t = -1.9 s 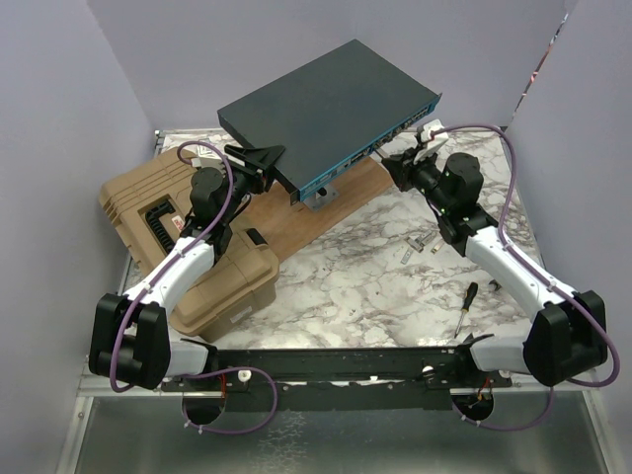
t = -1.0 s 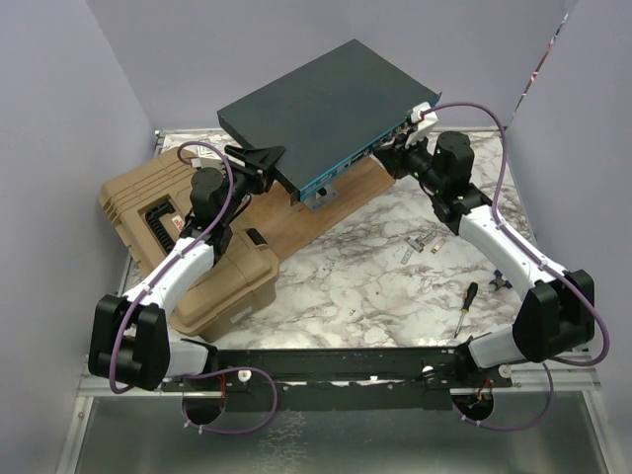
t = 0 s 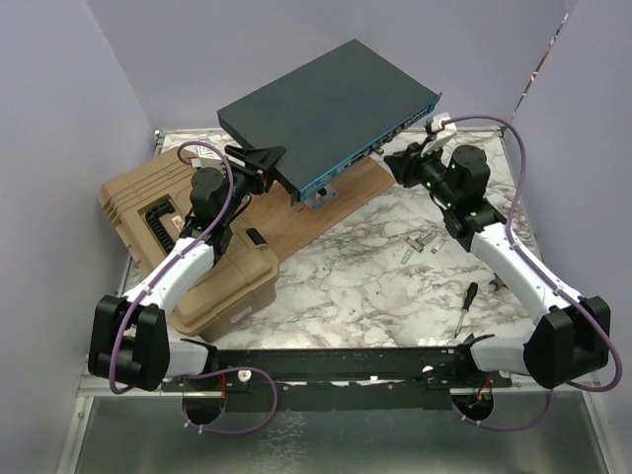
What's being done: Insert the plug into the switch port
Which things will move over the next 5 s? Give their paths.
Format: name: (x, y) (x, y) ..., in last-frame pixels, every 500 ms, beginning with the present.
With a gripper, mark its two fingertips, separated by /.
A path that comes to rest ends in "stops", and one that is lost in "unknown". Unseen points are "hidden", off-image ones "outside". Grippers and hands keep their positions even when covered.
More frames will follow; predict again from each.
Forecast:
small silver transceiver plug: (407, 256) (407, 256) (407, 256) (407, 256) (407, 256) (407, 256) (407, 256) (407, 256) hidden hidden (391, 246)
robot's left gripper: (281, 158)/(282, 147) (281, 159)/(282, 147) (281, 159)/(282, 147) (281, 159)/(282, 147) (281, 159)/(282, 147) (280, 160)/(282, 148) (278, 162)/(280, 148) (272, 166)/(278, 145) (262, 172)/(278, 155) (256, 173)/(277, 158) (256, 173)/(277, 158)
robot's right gripper: (387, 156)/(393, 154) (386, 158)/(386, 158) (384, 153)/(384, 153) (379, 150)/(379, 150) (377, 149)/(377, 149) (379, 150)/(380, 149) (401, 160)/(418, 159) (408, 229)/(428, 234) (404, 252)/(423, 258) (387, 244)/(405, 250) (379, 226)/(396, 229)

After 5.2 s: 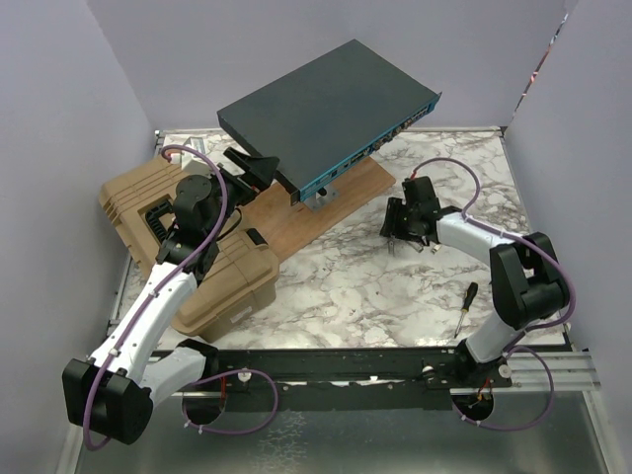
robot's right gripper: (383, 233)/(399, 236) (374, 248)/(390, 251) (360, 232)/(376, 234) (370, 220)/(386, 221) (376, 233)/(392, 234) (381, 250)/(393, 251) (385, 246)/(397, 246) (374, 250)/(385, 249) (377, 249)/(385, 248) (382, 247)/(384, 247) (387, 240)/(389, 239)

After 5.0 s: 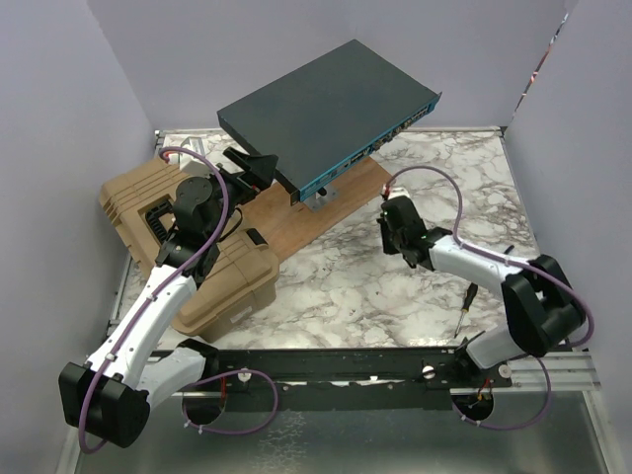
small silver transceiver plug: hidden (381, 191) (377, 177) (373, 164) (364, 168) (366, 163) stops
robot's left gripper: (251, 170)/(274, 155) (247, 173)/(270, 157) (247, 178)/(269, 160) (257, 175)/(275, 155) (267, 172)/(281, 151) (274, 168)/(284, 151) (278, 167)/(283, 155) stops
robot's right gripper: (387, 241)/(389, 240) (387, 200)/(389, 199) (385, 177)/(388, 176) (378, 173)/(380, 172) (370, 174)/(372, 173) (372, 170)/(374, 169) (372, 170)/(374, 168) (373, 165)/(374, 164) (372, 165)/(374, 163) (371, 169)/(373, 168) (371, 164)/(373, 163)

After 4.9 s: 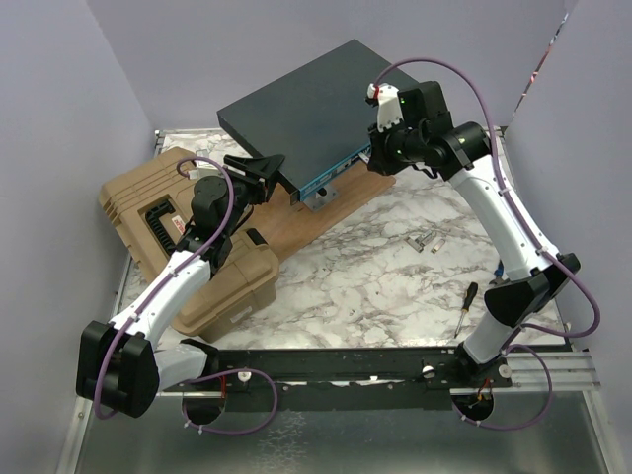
robot's right gripper: (371, 165)/(373, 163) (370, 163)/(372, 162) (367, 165)/(369, 164) (366, 157)/(368, 156) (360, 154)/(362, 153) (362, 150)/(371, 145) (371, 157)/(371, 157) (366, 161)/(366, 161) (362, 156)/(362, 156) (360, 156)/(360, 156) (380, 177)/(390, 174)

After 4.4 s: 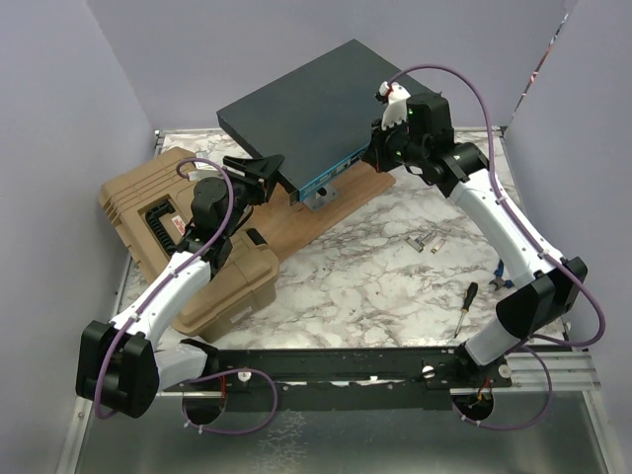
small silver transceiver plug: (425, 237) (425, 237) (425, 237) (425, 237) hidden hidden hidden hidden hidden (360, 240) hidden
robot's right gripper: (360, 156)/(360, 156) (372, 168)/(379, 166) (411, 212)/(426, 213) (415, 224)/(429, 228) (413, 230)/(423, 235) (415, 232)/(423, 237) (416, 234)/(423, 239) (420, 238)/(422, 240) (417, 228)/(419, 228) (372, 260)/(374, 260) (354, 273)/(358, 270)

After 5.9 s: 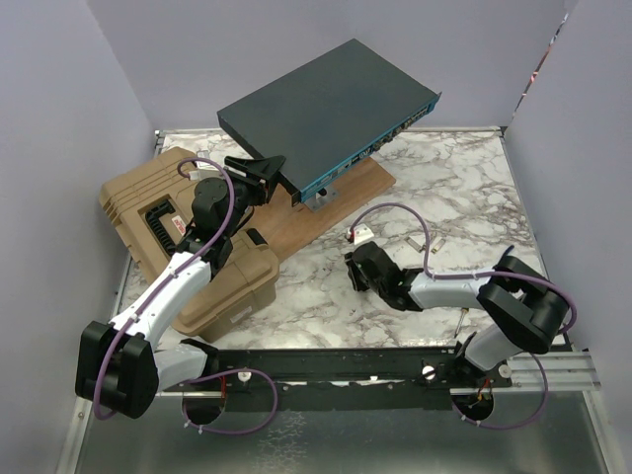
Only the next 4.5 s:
small silver transceiver plug: hidden hidden (353, 234) (364, 201) (367, 177) (362, 169) (361, 165) stops
robot's right gripper: (351, 272)/(356, 270) (357, 274)/(359, 273) (358, 242)/(360, 241) (379, 200)/(381, 199) (371, 183)/(373, 182) (370, 176)/(372, 174) (367, 171)/(369, 170) (367, 170)/(369, 169) (367, 169)/(369, 168) (363, 166)/(365, 165)

